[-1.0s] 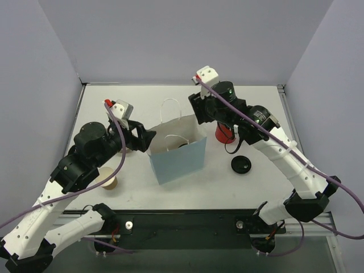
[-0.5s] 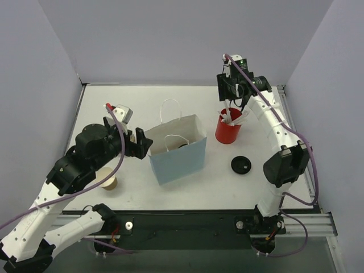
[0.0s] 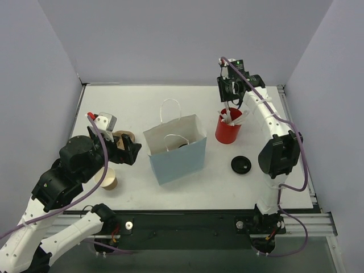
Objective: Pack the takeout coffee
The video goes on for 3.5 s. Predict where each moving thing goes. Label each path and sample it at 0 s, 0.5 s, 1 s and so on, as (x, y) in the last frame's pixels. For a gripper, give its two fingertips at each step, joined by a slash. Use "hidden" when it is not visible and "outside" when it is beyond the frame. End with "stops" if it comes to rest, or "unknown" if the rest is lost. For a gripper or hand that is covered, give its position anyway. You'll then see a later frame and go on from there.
white wrapped straw: (228, 113) (229, 115) (233, 110) (234, 91) (208, 95) (184, 118) (170, 138) hidden
robot's left gripper: (120, 137)/(141, 144) (120, 138)/(141, 145) (119, 138)/(141, 145) (122, 133)/(143, 141) (119, 130)/(141, 138) (115, 130)/(137, 138) (115, 131)/(137, 139) (119, 129)/(140, 138)
robot's right gripper: (222, 98)/(227, 97) (223, 100)/(223, 100) (228, 89)/(228, 89) (233, 73)/(233, 73) (200, 84)/(200, 84) (177, 106)/(177, 106) (159, 123)/(171, 113) (190, 119)/(214, 112)

